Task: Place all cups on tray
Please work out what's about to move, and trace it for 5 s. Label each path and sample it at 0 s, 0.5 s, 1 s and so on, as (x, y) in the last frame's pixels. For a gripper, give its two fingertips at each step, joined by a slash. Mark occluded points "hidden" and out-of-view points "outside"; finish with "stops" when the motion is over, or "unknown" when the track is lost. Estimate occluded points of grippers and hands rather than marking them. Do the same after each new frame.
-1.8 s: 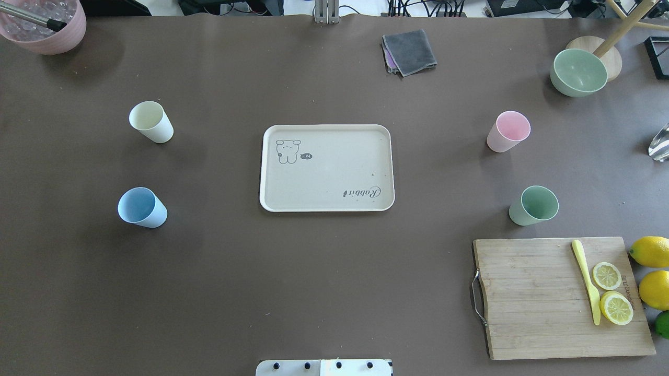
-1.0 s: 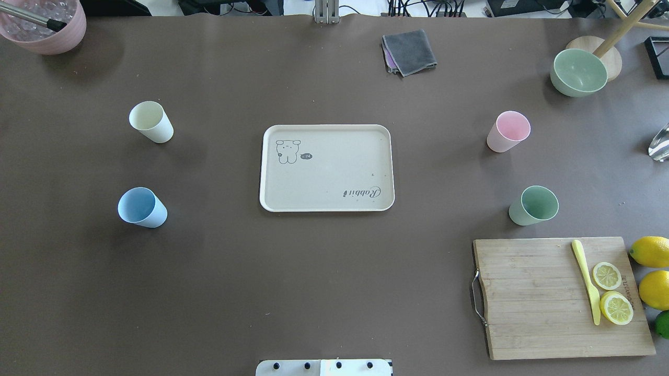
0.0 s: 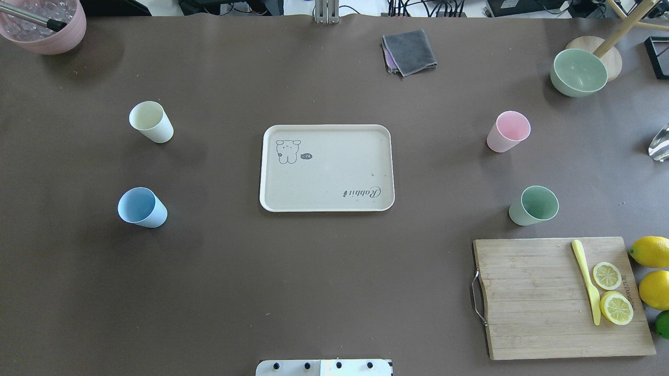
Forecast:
green cup: (534, 206) (534, 206) (534, 206) (534, 206) (534, 206) (534, 206) (534, 206) (534, 206) (534, 206) (531, 203) (521, 190)
robot's left gripper: outside outside outside outside outside outside/(12, 96) outside/(39, 105) (4, 117)/(45, 110) (29, 133)/(70, 126) (33, 134)/(74, 128) (38, 136)/(79, 130)
robot's right gripper: outside outside outside outside (656, 116)/outside (590, 142)/(628, 145) (554, 178)/(593, 178) (540, 196)/(579, 196) (537, 203)/(573, 203) (538, 207)/(550, 207) (536, 190)/(537, 190)

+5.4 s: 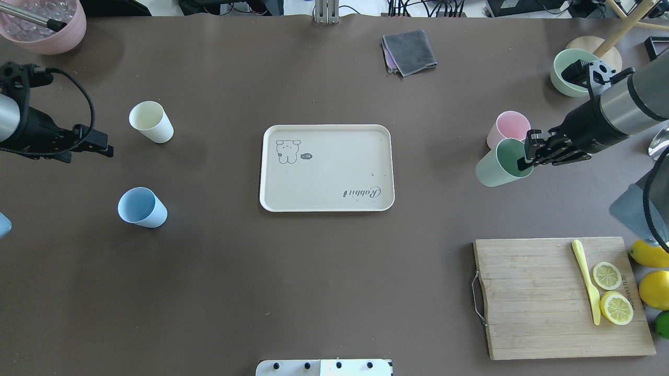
green cup: (504, 163) (467, 153) (432, 144) (416, 150) (396, 162) (381, 168) (367, 175) stops
blue cup: (142, 208) (142, 208) (142, 208) (147, 203) (170, 183) (197, 166) (223, 149) (250, 156) (276, 165) (283, 172) (290, 180)
robot's left gripper: (69, 157)/(109, 152) (92, 186)/(130, 184) (101, 201)/(137, 201) (133, 207)/(141, 207) (159, 184)/(160, 184) (196, 158)/(197, 158) (210, 154)/(211, 154) (236, 159)/(238, 159) (260, 169)/(261, 168) (270, 178)/(272, 177) (275, 181)/(281, 179)
robot's right gripper: (519, 167)/(521, 167) (488, 150)/(490, 150) (449, 149)/(450, 149) (433, 152)/(434, 153) (410, 166)/(412, 166) (388, 176)/(389, 176) (379, 177)/(382, 177) (368, 150)/(398, 157) (423, 100)/(464, 108) (498, 95)/(539, 98) (525, 105)/(565, 106)

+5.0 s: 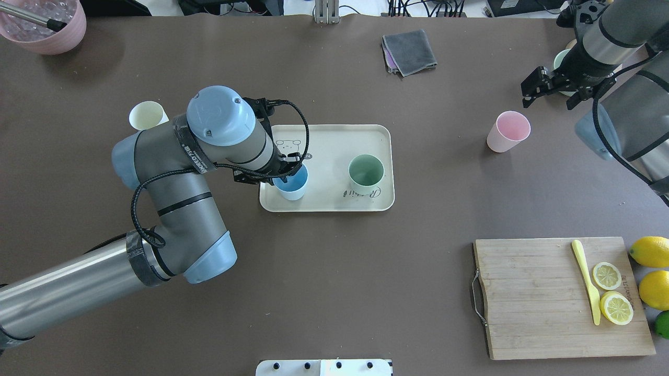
pink cup: (508, 132) (508, 132) (508, 132) (506, 132) (502, 131) (482, 115) (432, 107) (403, 110) (393, 113) (386, 117) (378, 121)
cream cup: (152, 122) (152, 122) hidden hidden (152, 122) (152, 122) (152, 122) (152, 122) (157, 118) (169, 109) (180, 100)
robot's left gripper: (275, 181)/(281, 179) (257, 169)/(296, 160) (245, 153)/(286, 144) (227, 136)/(270, 129) (182, 104)/(227, 99) (126, 86)/(171, 88) (111, 92)/(150, 98) (110, 98)/(146, 104) (113, 108)/(148, 113) (126, 117)/(151, 121) (161, 103)/(162, 103)
robot's right gripper: (525, 104)/(565, 106) (526, 107)/(564, 109) (520, 120)/(557, 121) (513, 133)/(546, 133) (513, 134)/(516, 134) (499, 114)/(500, 114) (444, 113)/(446, 113) (415, 115)/(417, 116) (409, 118)/(410, 118) (401, 120)/(402, 120) (393, 125)/(394, 125)

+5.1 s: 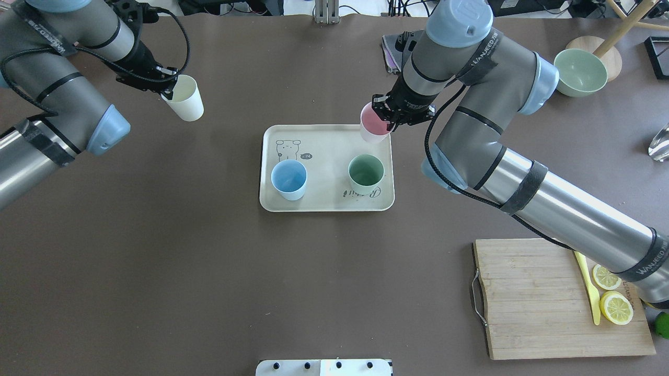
pink cup: (376, 122) (368, 133) (365, 135) stops
cream cup: (183, 98) (219, 86) (255, 103) (276, 121) (283, 134) (291, 146) stops
robot's left gripper: (170, 96)/(171, 96) (203, 85)/(205, 84) (242, 104)/(243, 104) (266, 130)/(267, 130) (280, 148)/(281, 147) (260, 130)/(286, 126) (180, 68)/(221, 67) (50, 47)/(95, 54) outside outside outside
robot's right gripper: (390, 127)/(391, 127) (382, 138)/(384, 139) (372, 133)/(379, 134) (373, 96)/(409, 105) (414, 80)/(451, 87) (443, 68)/(480, 74) (495, 58)/(532, 65) (558, 79)/(596, 82) (641, 105)/outside outside outside

